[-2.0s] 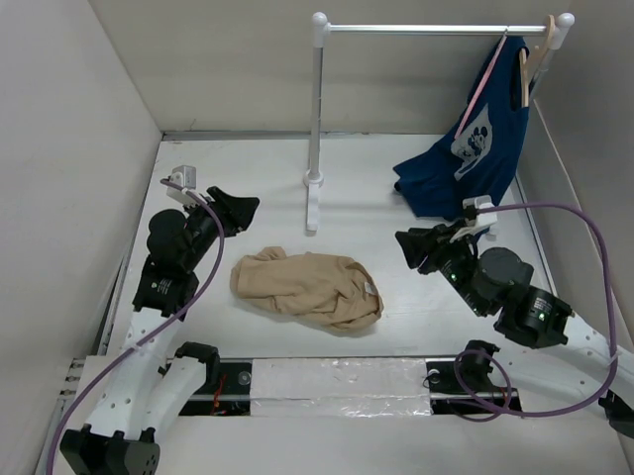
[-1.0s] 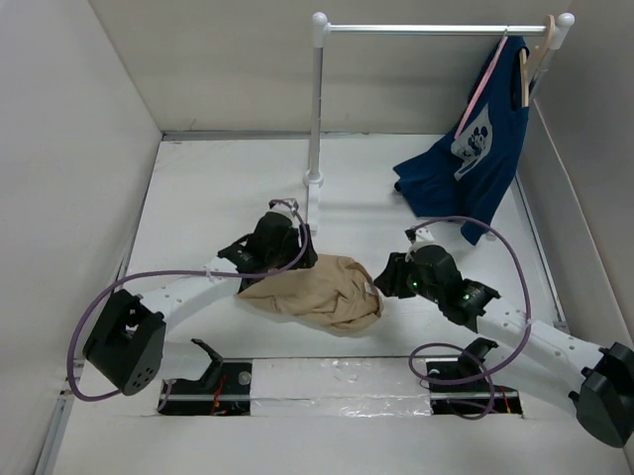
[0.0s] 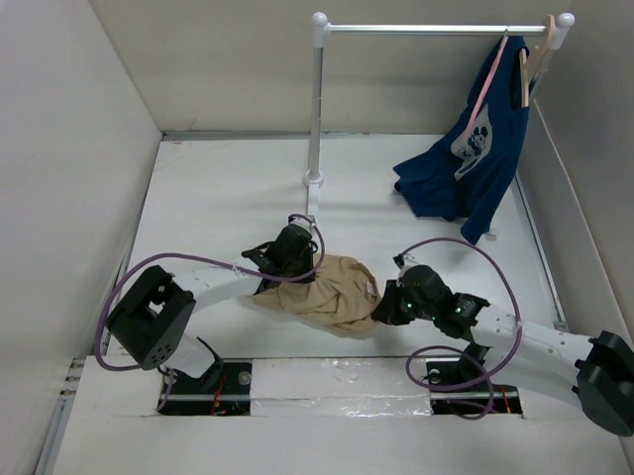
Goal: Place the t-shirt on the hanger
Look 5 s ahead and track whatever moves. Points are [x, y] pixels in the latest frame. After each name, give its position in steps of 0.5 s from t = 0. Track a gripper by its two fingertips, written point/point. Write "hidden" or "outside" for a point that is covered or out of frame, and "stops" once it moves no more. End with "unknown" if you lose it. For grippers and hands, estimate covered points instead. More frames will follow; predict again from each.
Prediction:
tan t-shirt: [313, 291] [292, 265] [280, 249] [303, 272] [313, 277] stops
robot's left gripper: [312, 273]/[312, 273] [311, 205]/[311, 205] [266, 154]/[266, 154] [296, 225]/[312, 222] [352, 242]/[355, 243] [335, 255]/[344, 258] [341, 255]/[344, 256] [346, 248]/[346, 248] [348, 245]/[348, 245] [347, 248]/[347, 248] [349, 254]/[349, 254]
robot's right gripper: [372, 315]/[372, 314] [361, 298]/[361, 298] [301, 305]/[301, 305] [367, 312]/[367, 312] [380, 290]/[380, 290] [391, 274]/[391, 274] [391, 275]/[391, 275] [386, 267]/[386, 267] [411, 170]/[421, 170] [486, 83]/[510, 90] [488, 87]/[505, 90]

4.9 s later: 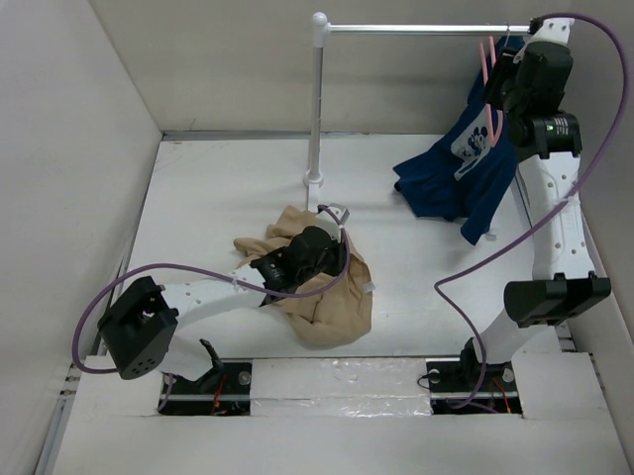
tan t-shirt: [313, 277] [313, 277] [313, 277] [313, 277] [314, 275] [308, 265] [308, 264] [308, 264] [310, 262] [307, 257] [300, 239]
pink hanger: [493, 86] [488, 83] [490, 79] [491, 82] [429, 151] [401, 251] [391, 269] [381, 270] [370, 261] [354, 254] [331, 236]
robot's left gripper: [349, 254]/[349, 254] [349, 254]/[349, 254] [349, 254]/[349, 254] [348, 253]/[348, 253] [341, 231]/[341, 231] [328, 198]/[328, 198] [330, 198]/[330, 198] [333, 199]/[333, 199] [328, 197]/[328, 197] [327, 199]/[327, 199] [317, 195]/[317, 195]
robot's right gripper: [491, 79]/[512, 84] [492, 96]/[498, 97] [494, 92]/[496, 93] [491, 105]/[493, 105] [442, 176]/[443, 176] [417, 272]/[418, 272] [408, 284]/[409, 284] [399, 284]/[399, 284] [387, 276]/[388, 276] [374, 264]/[375, 264] [341, 247]/[343, 246]

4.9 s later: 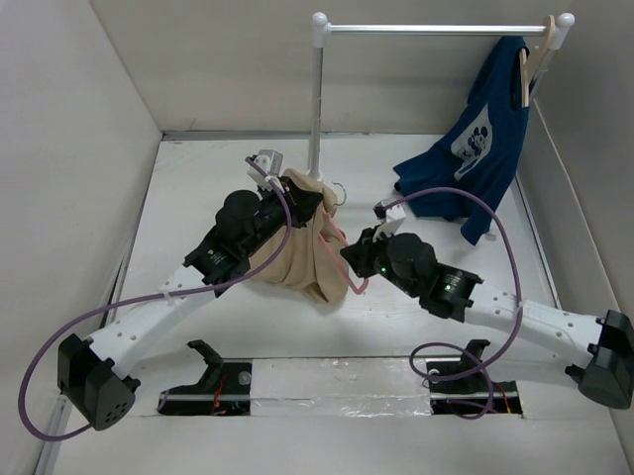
tan t-shirt: [300, 239] [302, 233] [322, 221] [332, 212] [342, 206] [341, 195] [336, 182] [344, 172] [346, 174] [339, 181] [337, 181]
pink hanger: [329, 236] [343, 242] [358, 220] [378, 211] [386, 209] [384, 191] [366, 166] [378, 153] [377, 162] [369, 171] [362, 172]
robot's left gripper: [320, 194]/[320, 194] [297, 181]/[297, 181] [321, 213]/[325, 215] [294, 173]/[317, 176] [328, 161]/[330, 162] [322, 189]/[322, 189] [332, 212]/[332, 212] [337, 214]/[342, 217] [332, 168]/[352, 174] [348, 151]/[360, 156] [339, 169]/[339, 169]
robot's right gripper: [343, 246]/[344, 246] [360, 255]/[361, 254] [370, 241]/[371, 240] [398, 235]/[400, 235] [401, 239]/[402, 238] [408, 217]/[409, 216] [386, 193]/[388, 193] [381, 190]/[383, 190] [393, 194]/[394, 194] [382, 203]/[383, 203] [382, 200]/[383, 199]

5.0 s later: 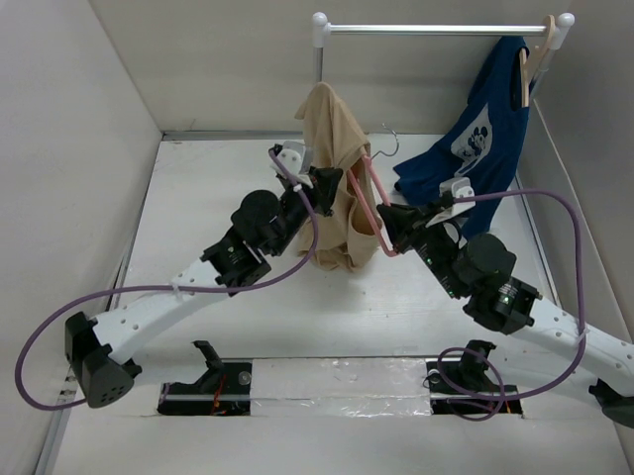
tan t-shirt: [337, 181] [328, 179] [333, 180] [333, 184] [331, 187] [327, 176] [325, 170] [325, 176] [321, 179] [311, 190] [311, 197]
pink hanger: [362, 172] [341, 167] [356, 170] [359, 174] [350, 177] [340, 157] [337, 152] [335, 159] [326, 164] [306, 178] [305, 184]
robot's left gripper: [339, 169]/[339, 169] [339, 192]/[339, 192] [313, 152]/[331, 155] [334, 121]/[348, 121] [342, 122]/[342, 122] [351, 139]/[351, 139] [314, 145]/[334, 145] [327, 139]/[347, 134] [330, 135]/[333, 133] [308, 146]/[310, 145] [308, 153]/[309, 153]
robot's right gripper: [382, 200]/[383, 199] [360, 194]/[361, 194] [377, 197]/[378, 197] [373, 207]/[374, 207] [366, 210]/[367, 209] [361, 191]/[362, 190] [357, 187]/[358, 186] [356, 192]/[357, 192] [343, 200]/[344, 199] [333, 210]/[353, 197] [347, 256]/[356, 249]

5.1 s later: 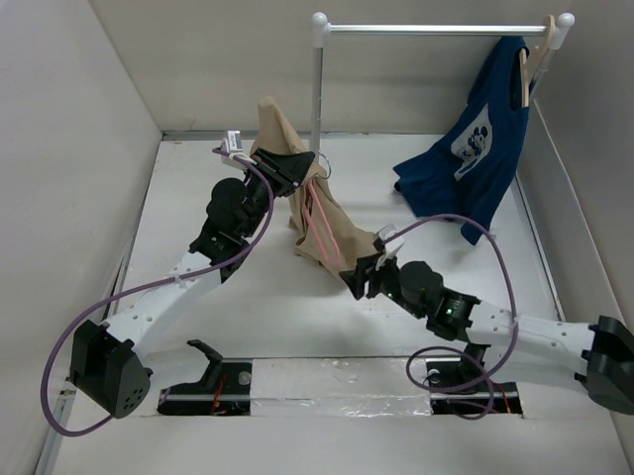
tan t-shirt: [312, 198] [309, 192] [301, 193] [303, 203] [311, 222] [306, 220] [308, 227] [309, 242] [310, 252] stops
pink hanger: [306, 185] [299, 186] [289, 184] [290, 174] [294, 186] [292, 181] [291, 186] [295, 207] [297, 220] stops
robot's left gripper: [308, 154]/[309, 153] [302, 155]/[303, 154] [289, 152]/[290, 151] [286, 143]/[287, 142] [295, 158]/[296, 158] [287, 152]/[287, 151] [297, 155]/[297, 154] [299, 184]/[300, 183] [303, 204]/[303, 203] stops
robot's right gripper: [340, 269]/[356, 258] [322, 265]/[334, 256] [339, 260]/[339, 260] [359, 289]/[359, 289] [350, 258]/[350, 258] [334, 284]/[334, 284] [331, 271]/[331, 271] [325, 291]/[325, 291] [329, 274]/[335, 269] [297, 257]/[309, 249] [306, 244]/[307, 244]

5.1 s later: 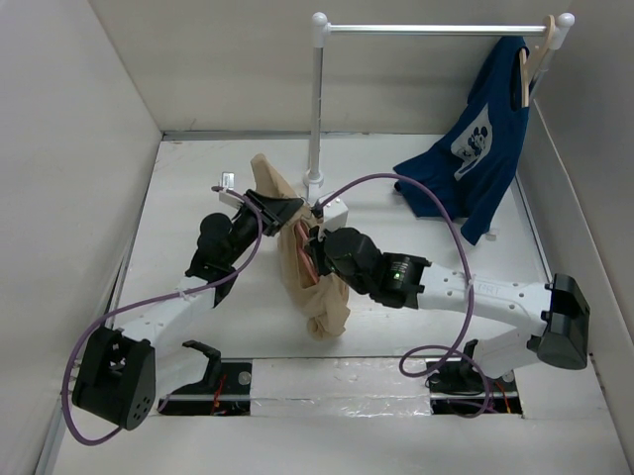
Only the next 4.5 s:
tan t-shirt: [307, 252] [314, 255] [314, 256] [316, 260] [317, 257] [316, 245] [337, 224] [378, 214] [421, 193] [455, 165]
pink hanger: [295, 224] [308, 222] [309, 227] [311, 232] [313, 233] [321, 231] [350, 196] [392, 145] [465, 116] [504, 86]
robot's left gripper: [299, 201]/[300, 200] [281, 189]/[292, 182] [259, 165]/[272, 151] [268, 152]/[270, 149] [258, 131]/[258, 131] [237, 97]/[237, 97] [233, 80]/[233, 80] [244, 149]/[248, 145] [249, 174]/[259, 171] [252, 222]/[265, 223]
robot's right gripper: [308, 243]/[308, 243] [323, 238]/[324, 237] [328, 242]/[328, 241] [327, 246]/[328, 246] [332, 250]/[332, 249] [344, 253]/[345, 253] [374, 211]/[374, 211] [410, 152]/[411, 152] [476, 113]/[477, 113] [507, 87]/[507, 87]

